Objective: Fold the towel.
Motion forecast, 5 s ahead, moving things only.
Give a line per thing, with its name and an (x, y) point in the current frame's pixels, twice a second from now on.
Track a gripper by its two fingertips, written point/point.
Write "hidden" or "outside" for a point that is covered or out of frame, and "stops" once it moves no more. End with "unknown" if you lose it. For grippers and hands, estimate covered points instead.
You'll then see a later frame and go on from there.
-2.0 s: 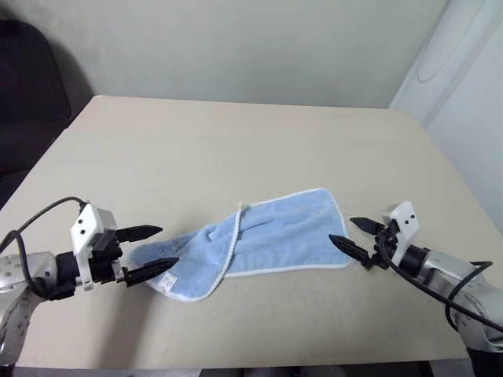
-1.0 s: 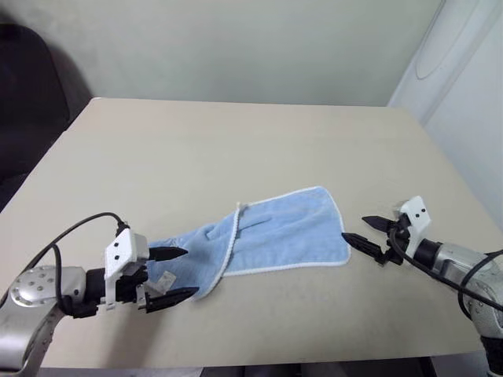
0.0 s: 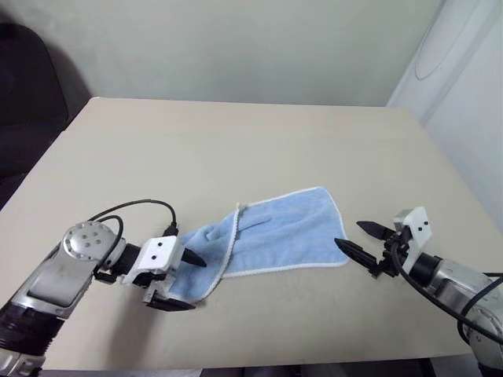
light blue towel: (248, 243) (247, 243) (247, 243) (245, 243) (242, 240) (239, 237) (239, 237) (240, 237) (244, 235) (271, 205) (299, 174)
left gripper: (207, 265)/(196, 307) (205, 280)/(192, 318) (203, 286)/(198, 303) (199, 279)/(199, 285) (186, 235)/(187, 239) (172, 190)/(174, 192) (172, 193)/(174, 196) (171, 192)/(173, 195) (174, 192)/(175, 195) (175, 175)/(176, 178) (176, 157)/(178, 160)
right gripper: (334, 239)/(356, 222) (333, 237)/(355, 221) (330, 237)/(352, 220) (327, 234)/(349, 217) (320, 218)/(342, 205) (314, 203)/(335, 193) (305, 197)/(321, 188) (318, 195)/(322, 192) (330, 192)/(333, 190) (368, 183)/(371, 181) (406, 174)/(409, 171)

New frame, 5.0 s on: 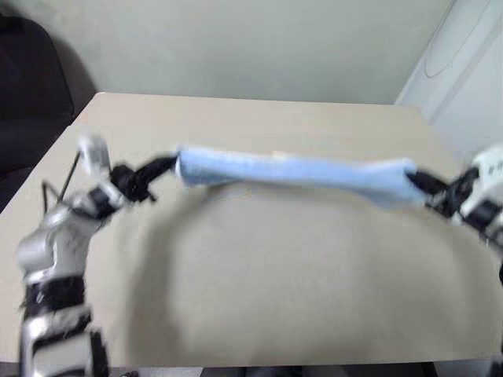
light blue towel: (299, 174) (296, 197) (294, 177) (291, 185) (284, 246) (290, 239) (291, 238) (291, 241) (293, 234) (297, 238) (297, 238)
left gripper: (176, 157)/(178, 160) (174, 174)/(175, 177) (166, 147)/(168, 150) (162, 158)/(163, 161) (159, 240)/(162, 243) (174, 212)/(177, 214) (188, 204)/(190, 206) (194, 209)/(196, 211) (194, 193)/(197, 197) (190, 201)/(198, 208) (168, 190)/(188, 198)
right gripper: (406, 174)/(409, 171) (401, 195)/(405, 194) (409, 176)/(413, 175) (408, 192)/(412, 189) (396, 256)/(404, 253) (397, 240)/(404, 238) (393, 236)/(399, 234) (388, 241)/(394, 239) (391, 233)/(397, 231) (388, 238)/(402, 233) (392, 230)/(417, 222)

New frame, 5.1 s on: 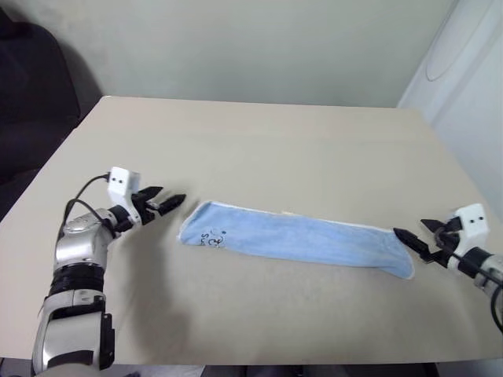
light blue towel: (297, 238) (297, 238) (297, 238) (297, 238) (300, 238) (313, 237) (308, 238) (290, 237) (283, 238) stops
left gripper: (163, 188)/(186, 196) (173, 182)/(196, 188) (195, 180)/(216, 188) (204, 181)/(225, 190) (203, 180)/(225, 189) (203, 180)/(225, 188) (209, 182)/(230, 191) stops
right gripper: (393, 229)/(420, 220) (403, 245)/(419, 252) (403, 260)/(408, 280) (382, 246)/(388, 270) (389, 250)/(392, 265) (413, 244)/(417, 252) (387, 238)/(391, 239) (348, 240)/(353, 240) (319, 258)/(328, 249) (317, 252)/(329, 236) (333, 229)/(336, 226)

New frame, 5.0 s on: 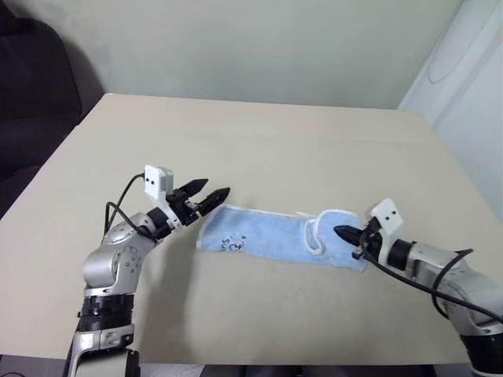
light blue towel: (283, 238) (283, 238) (283, 238) (283, 238) (285, 238) (286, 235) (293, 232) (311, 235) (329, 237) (332, 238) (334, 238)
left gripper: (208, 179)/(230, 188) (184, 192)/(205, 197) (177, 222)/(187, 225) (212, 237)/(205, 250) (219, 226)/(211, 242) (217, 219)/(215, 225) (238, 215)/(236, 220) (299, 232)/(299, 236) (361, 250)/(362, 253) (334, 229)/(337, 232) (307, 212)/(310, 215)
right gripper: (333, 229)/(336, 226) (327, 232)/(330, 230) (316, 210)/(324, 203) (309, 192)/(319, 183) (310, 185)/(320, 177) (314, 181)/(326, 173) (328, 174)/(341, 166) (349, 165)/(363, 158) (369, 156)/(386, 150) (359, 179)/(369, 176) (346, 209)/(349, 208)

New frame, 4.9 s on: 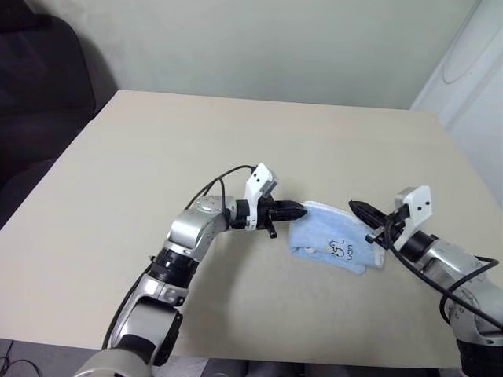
light blue towel: (334, 238) (332, 239) (329, 239) (327, 238) (325, 238) (332, 237) (373, 231) (415, 225) (439, 222) (432, 219) (430, 218)
left gripper: (304, 207)/(307, 211) (321, 229)/(323, 232) (297, 191)/(299, 192) (270, 195)/(273, 197) (255, 202)/(257, 204) (247, 207)/(249, 208) (253, 206)/(255, 208) (259, 206)/(262, 208) (257, 202)/(259, 204) (225, 185)/(227, 186) (214, 179)/(217, 180)
right gripper: (349, 203)/(352, 201) (333, 235)/(336, 233) (350, 227)/(359, 221) (342, 232)/(353, 228) (334, 236)/(341, 239) (339, 236)/(343, 243) (377, 230)/(380, 237) (415, 225)/(418, 231) (432, 216)/(439, 223) (390, 200)/(420, 198) (351, 196)/(385, 188)

